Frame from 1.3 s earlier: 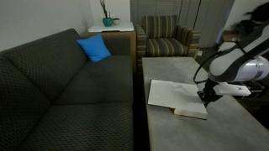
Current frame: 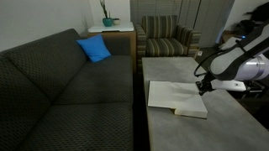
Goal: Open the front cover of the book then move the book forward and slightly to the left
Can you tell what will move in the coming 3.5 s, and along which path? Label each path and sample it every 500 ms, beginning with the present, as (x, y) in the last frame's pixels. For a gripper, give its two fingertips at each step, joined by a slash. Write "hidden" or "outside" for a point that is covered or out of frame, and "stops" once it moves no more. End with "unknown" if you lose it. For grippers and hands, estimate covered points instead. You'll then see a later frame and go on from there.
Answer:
open book with white pages: (179, 99) (176, 99) (174, 99) stops
gripper: (200, 94)/(200, 94) (197, 93)/(197, 93) (193, 93)/(193, 93) (199, 94)/(199, 94) (203, 93)/(203, 93) (213, 90)/(213, 90) (220, 86)/(219, 87) (229, 84)/(222, 90)

